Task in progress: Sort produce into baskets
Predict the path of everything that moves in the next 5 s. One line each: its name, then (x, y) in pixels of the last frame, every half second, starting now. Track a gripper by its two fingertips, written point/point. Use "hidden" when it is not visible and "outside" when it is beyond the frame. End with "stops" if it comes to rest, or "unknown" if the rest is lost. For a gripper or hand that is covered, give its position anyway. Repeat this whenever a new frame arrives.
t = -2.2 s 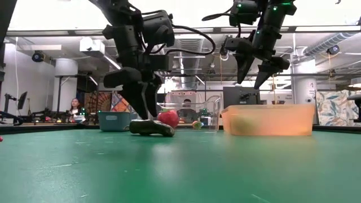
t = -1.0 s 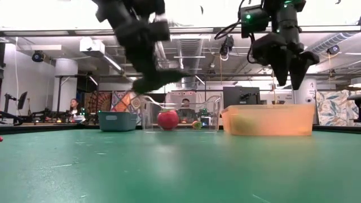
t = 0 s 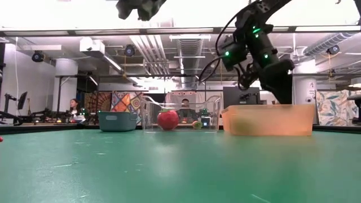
dark green cucumber: (151, 6) (155, 10) (155, 10) (155, 10) (155, 11) (157, 8) (172, 6) (195, 6) (198, 3) (207, 14) (225, 35)
robot's left gripper: (157, 5)/outside (158, 13)/(159, 7) (158, 13)/(159, 7) (158, 13)/(159, 7) (157, 14)/(159, 9) (156, 14)/(157, 8) (176, 10)/(178, 2) (202, 2)/outside outside outside outside
robot's right gripper: (289, 105)/(286, 105) (288, 111)/(284, 112) (299, 118)/(293, 118) (298, 124)/(293, 124) (290, 126)/(290, 126) (290, 100)/(290, 100) (228, 5)/(229, 11) outside/(212, 0) outside outside outside

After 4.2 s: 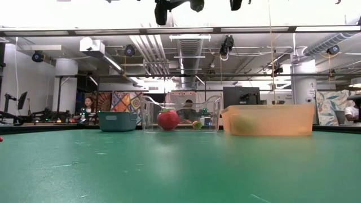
dark green cucumber: (197, 2) (214, 22) (232, 43) (253, 82) (265, 125) stops
robot's left gripper: outside outside (195, 4)/outside (130, 74)/(140, 66) (84, 80)/(99, 71) (2, 77)/(25, 79) outside outside (21, 95)/(31, 89) outside outside
robot's right gripper: outside outside outside (245, 80)/(248, 80) (246, 91)/(255, 90) (235, 84)/(245, 86) (234, 84)/(245, 86) (234, 84)/(245, 86) (232, 81)/(243, 84) outside/(187, 4) outside

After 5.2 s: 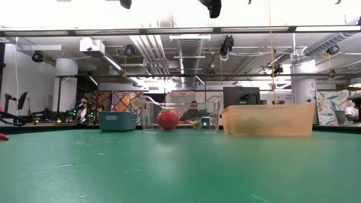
yellow lemon: hidden hidden hidden hidden (197, 59) (194, 87) (194, 101) (193, 115) (193, 123) stops
red chili pepper: (2, 137) (2, 137) (2, 137) (2, 137) (2, 137) (2, 137) (2, 137) (2, 137) (2, 137) (2, 137) (40, 127)
robot's left gripper: outside outside outside outside (132, 35)/(141, 23) (82, 67)/(95, 59) (50, 86)/(55, 85) (8, 98)/outside outside outside (72, 86)/(72, 86)
robot's right gripper: outside outside outside outside (199, 68)/(203, 72) (196, 87)/(201, 89) (196, 88)/(207, 90) (202, 85)/(213, 88) (202, 82)/(213, 86) (201, 82)/(213, 86) (205, 75)/(216, 79)

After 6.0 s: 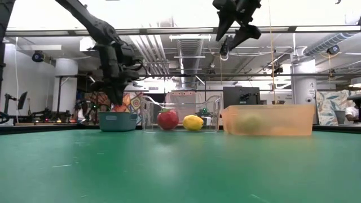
yellow bell pepper: hidden hidden hidden hidden hidden hidden (320, 58) (267, 61) (246, 94) (249, 100) (249, 103)
robot's left gripper: (118, 106)/(120, 105) (117, 86)/(124, 83) (127, 53)/(133, 48) (130, 46)/(135, 40) (129, 48)/(135, 42) (129, 48)/(135, 43) (130, 46)/(135, 41) (130, 36)/(134, 28) (121, 32)/(127, 22) (74, 22)/(76, 4) (55, 34)/(56, 16)
robot's right gripper: (218, 40)/(228, 48) (265, 23)/(277, 35) outside outside outside outside outside (256, 54)/(278, 61) (238, 85)/(257, 92) (241, 91)/(260, 98) (241, 94)/(261, 100)

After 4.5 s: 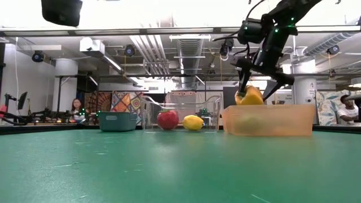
yellow bell pepper: (249, 100) (249, 103) (248, 110) (247, 117) stops
green chili pepper: hidden hidden hidden hidden hidden hidden hidden (1, 89) (96, 66) (119, 85) (116, 105)
robot's left gripper: (74, 22)/(76, 4) (55, 34)/(56, 16) (59, 25)/(62, 5) outside outside outside outside outside (106, 63)/(106, 63) (118, 87)/(118, 87) (115, 108)/(116, 108)
robot's right gripper: (241, 91)/(260, 98) (241, 94)/(261, 100) (243, 94)/(262, 99) (232, 70)/(249, 79) (232, 65)/(248, 74) (231, 64)/(246, 73) (230, 63)/(245, 72) stops

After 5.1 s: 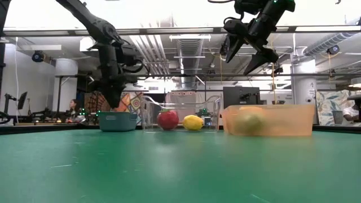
robot's left gripper: (114, 108)/(117, 107) (119, 89)/(125, 87) (128, 55)/(133, 52) (130, 56)/(135, 53) (130, 57)/(135, 54) (130, 57)/(135, 54) (131, 57)/(135, 54) (133, 56)/(137, 52) (160, 12)/(159, 1) outside outside
robot's right gripper: (228, 61)/(243, 72) (228, 47)/(244, 63) outside/(322, 29) outside outside outside outside (295, 52)/(296, 53) (215, 14)/(215, 14) outside outside

